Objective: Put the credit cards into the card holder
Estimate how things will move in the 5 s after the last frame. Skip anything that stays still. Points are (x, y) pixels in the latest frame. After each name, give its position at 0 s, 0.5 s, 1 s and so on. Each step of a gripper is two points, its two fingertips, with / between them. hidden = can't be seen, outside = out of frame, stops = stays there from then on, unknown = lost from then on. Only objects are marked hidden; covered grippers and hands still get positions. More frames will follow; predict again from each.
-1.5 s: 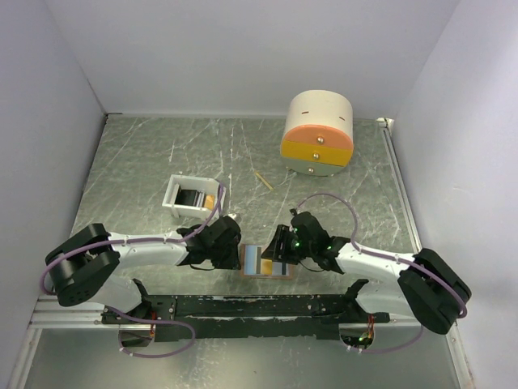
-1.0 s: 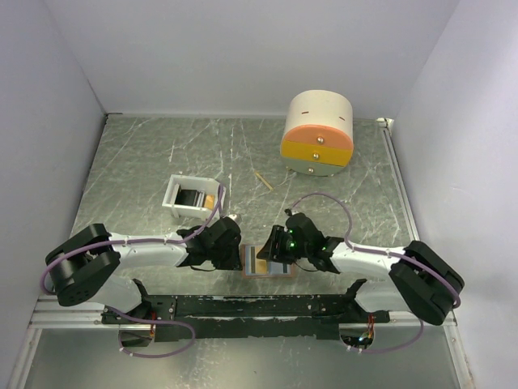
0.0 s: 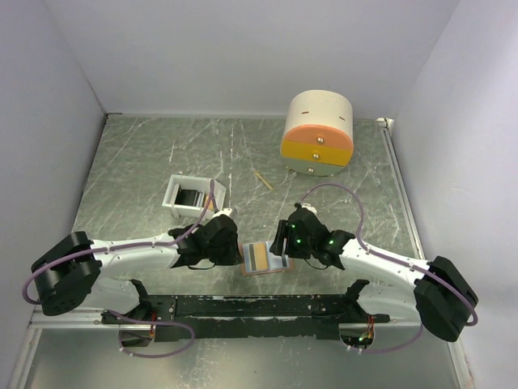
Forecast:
robot's right gripper: (271, 249)/(288, 251) (272, 251)/(288, 253) (267, 251)/(281, 254) (262, 251)/(275, 254) (268, 250)/(283, 252) (266, 251)/(279, 253) (263, 248)/(276, 250) (262, 252)/(269, 253) (261, 251)/(267, 253) (263, 251)/(264, 251) (264, 251)/(269, 252)

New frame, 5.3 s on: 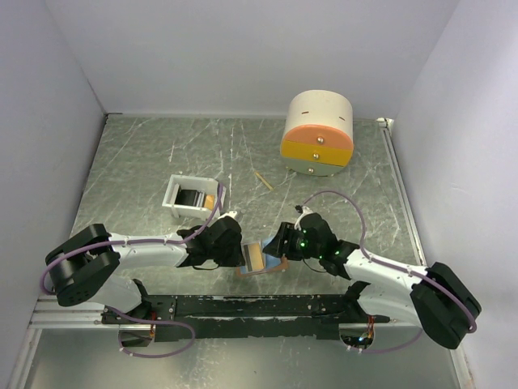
robot's left gripper: (243, 263)/(244, 263) (243, 263)/(244, 263) (243, 263)/(244, 263) (243, 263)/(244, 263) (243, 263)/(244, 263) (243, 263)/(244, 263) (243, 263)/(244, 263) (243, 263)/(244, 263) (243, 263)/(244, 263) (240, 263)/(241, 263) (243, 255)/(250, 254)
robot's right gripper: (264, 249)/(275, 251) (264, 247)/(281, 248) (266, 245)/(283, 245) (264, 250)/(281, 250) (264, 250)/(281, 250) (265, 250)/(281, 250) (262, 251)/(277, 252) (258, 252)/(271, 254) (251, 249)/(261, 251) (253, 252)/(262, 254) (257, 258)/(267, 261)

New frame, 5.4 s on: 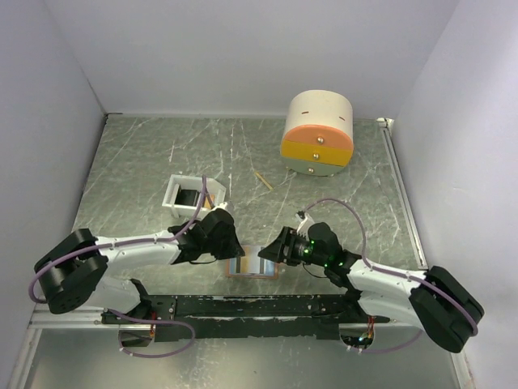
robot's left gripper: (244, 253)/(244, 253) (246, 256)/(246, 256) (249, 256)/(249, 256) (252, 257)/(252, 257) stops

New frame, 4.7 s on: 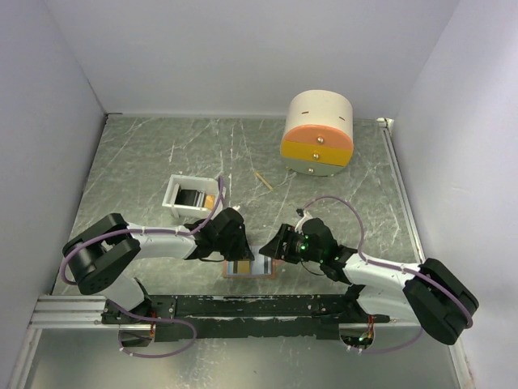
robot's left gripper: (254, 258)/(254, 258) (254, 258)/(254, 258) (255, 255)/(255, 255) (237, 241)/(240, 240) (227, 246)/(229, 245) (228, 243)/(230, 243) (209, 205)/(216, 204) (179, 184)/(191, 182) (172, 188)/(185, 189) (171, 187)/(179, 187) (172, 186)/(175, 187)
robot's right gripper: (260, 251)/(271, 254) (257, 252)/(267, 255) (256, 252)/(265, 255) (252, 251)/(262, 254) (242, 252)/(253, 254) (243, 249)/(256, 251) (258, 240)/(273, 241) stops

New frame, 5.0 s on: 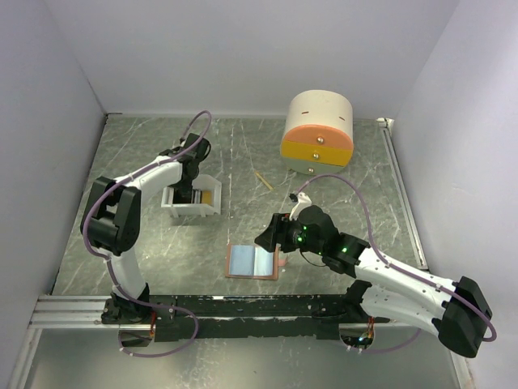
black credit card: (183, 196) (183, 196) (183, 194) (182, 192) (204, 199) (231, 230) (242, 250) (245, 257) (248, 261) (252, 261) (253, 262)
robot's left gripper: (172, 186)/(175, 187) (173, 186)/(174, 186) (178, 180)/(178, 180) (179, 171)/(179, 171) (206, 189)/(206, 189) (226, 218)/(226, 218) (239, 239)/(239, 239) (240, 244)/(240, 244) (242, 249)/(242, 249) (246, 250)/(246, 250) (248, 249)/(248, 249)
robot's right gripper: (256, 240)/(271, 238) (256, 241)/(271, 239) (256, 241)/(271, 239) (256, 241)/(271, 239) (256, 242)/(272, 241) (267, 249)/(273, 249) (271, 257)/(277, 257) stops

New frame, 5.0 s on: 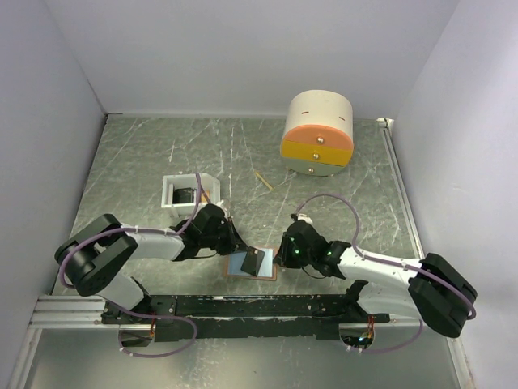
black credit card: (253, 262) (253, 260) (257, 263) (261, 263) (264, 264) stops
robot's left gripper: (248, 249)/(248, 249) (247, 247)/(247, 247) (250, 252)/(253, 251) (251, 256)/(258, 253) (258, 257)/(263, 255) (260, 241)/(270, 240) (209, 195)/(225, 194) (173, 184)/(186, 184) (168, 190)/(180, 192) (167, 189)/(177, 191) (171, 188)/(173, 188)
robot's right gripper: (273, 261)/(277, 261) (273, 261)/(277, 261) (273, 263)/(278, 264) (272, 264)/(277, 265) (273, 264)/(277, 265) (272, 259)/(282, 261) (270, 248)/(284, 249) stops

